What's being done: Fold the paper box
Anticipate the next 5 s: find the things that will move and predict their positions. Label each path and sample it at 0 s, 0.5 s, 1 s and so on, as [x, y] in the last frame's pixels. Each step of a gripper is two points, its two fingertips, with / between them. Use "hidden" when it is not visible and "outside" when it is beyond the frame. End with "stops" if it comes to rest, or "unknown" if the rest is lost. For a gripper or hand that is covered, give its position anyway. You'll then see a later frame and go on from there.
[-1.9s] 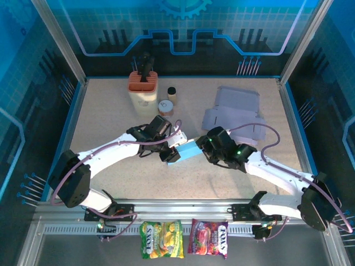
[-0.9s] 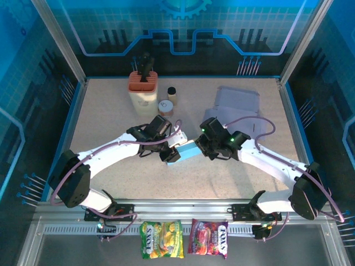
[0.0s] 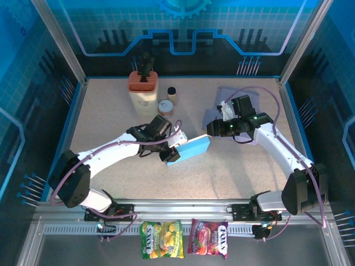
robot's left gripper: [175, 150]/[178, 156] [175, 150]/[178, 157] [175, 150]/[178, 157] [175, 150]/[178, 157] [175, 151]/[178, 157] [175, 151]/[178, 157] [174, 152]/[177, 158] [174, 152]/[177, 157] [173, 150]/[177, 157] [166, 140]/[174, 150] [158, 144]/[166, 147]
robot's right gripper: [207, 131]/[215, 131] [204, 134]/[209, 134] [207, 136]/[210, 135] [208, 136]/[211, 135] [209, 138]/[213, 137] [209, 137]/[212, 137] [209, 136]/[209, 136] [210, 137]/[210, 137] [211, 140]/[211, 140] stops

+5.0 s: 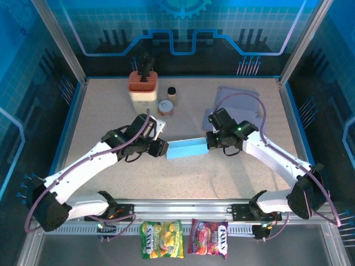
robot's left gripper: [158, 144]/[166, 147] [161, 141]/[166, 143] [163, 142]/[166, 144] [163, 140]/[166, 142] [164, 140]/[164, 140] stops
robot's right gripper: [212, 141]/[212, 141] [211, 141]/[212, 141] [211, 141]/[212, 141] [211, 141]/[211, 140] [211, 141]/[211, 141] [211, 141]/[212, 140] [212, 140]/[212, 140] [212, 140]/[212, 140] [212, 140]/[212, 140] [206, 143]/[215, 143] [206, 131]/[212, 144]

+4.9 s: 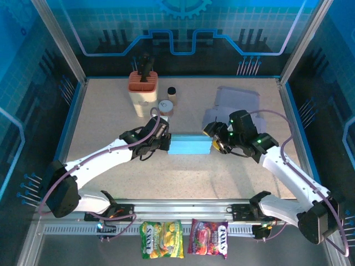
blue paper box: [190, 144] [190, 144] [190, 144] [189, 145] [189, 145] [189, 145] [189, 145] [190, 146] [190, 146] [190, 146] [191, 151]
robot's left gripper: [166, 140]/[166, 140] [166, 140]/[166, 140] [166, 140]/[166, 140] [165, 141]/[167, 141] [157, 142]/[166, 139] [161, 143]/[168, 139] [163, 145]/[168, 142] [164, 145]/[168, 142] [164, 144]/[168, 142] [165, 144]/[168, 142] [165, 150]/[169, 149]
robot's right gripper: [205, 131]/[213, 142] [208, 129]/[211, 143] [210, 134]/[212, 144] [210, 137]/[212, 143] [211, 138]/[212, 144] [211, 139]/[212, 144] [211, 140]/[213, 145] [212, 141]/[215, 147] [213, 141]/[214, 144] [214, 142]/[220, 149] [214, 136]/[221, 147]

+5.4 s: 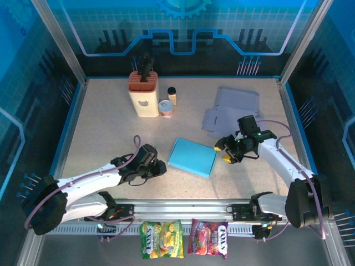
blue paper box: [192, 157] [190, 156] [170, 151] [140, 147] [126, 148] stops
lavender paper box: [235, 115] [235, 115] [235, 115] [235, 115] [234, 116] [229, 125] [223, 136] [219, 145] [219, 144] [219, 141] [220, 129]
robot's left gripper: [160, 170]/[165, 169] [163, 154]/[169, 152] [147, 149]/[152, 148] [132, 158]/[137, 157] [152, 154]/[158, 153] [186, 151]/[190, 149] [183, 151]/[188, 146] [179, 159]/[184, 152] [183, 156]/[186, 151] [185, 149]/[185, 149] [190, 134]/[190, 134]
robot's right gripper: [216, 149]/[223, 157] [211, 164]/[220, 169] [191, 158]/[196, 159] [149, 149]/[153, 150] [184, 133]/[191, 136] [232, 120]/[238, 126] [211, 152]/[217, 158] [208, 152]/[214, 157] [208, 152]/[214, 157] [209, 151]/[215, 157] [210, 148]/[216, 164]

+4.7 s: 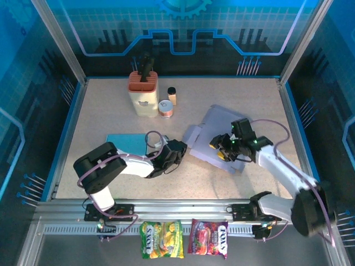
lavender paper box: [219, 139] [220, 123] [218, 121] [217, 119] [221, 114] [228, 113] [222, 129] [216, 144] [215, 150] stops
robot's left gripper: [185, 145]/[185, 145] [192, 131]/[192, 131] [191, 131]/[191, 131] [191, 132]/[191, 132] [191, 136]/[192, 128] [169, 129]/[176, 122] [162, 137]/[169, 133] [161, 149]/[167, 148] [168, 152]/[173, 152] [174, 153]/[180, 155] [182, 153]/[187, 157]
robot's right gripper: [211, 146]/[217, 153] [211, 145]/[216, 162] [215, 136]/[216, 149] [221, 134]/[221, 138] [223, 126]/[223, 126] [237, 98]/[237, 98] [215, 118]/[215, 119] [206, 123]/[206, 124] [206, 130]/[207, 130] stops

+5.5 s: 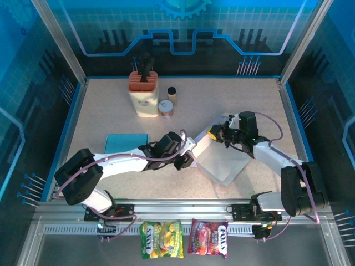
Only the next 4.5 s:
robot's left gripper: [189, 156]/[192, 160] [190, 152]/[194, 156] [186, 149]/[191, 154] [183, 151]/[190, 159] [184, 156]/[190, 162] [188, 149]/[195, 153] [184, 149]/[193, 154] [182, 157]/[189, 164] [175, 156]/[180, 160] [183, 155]/[187, 159]

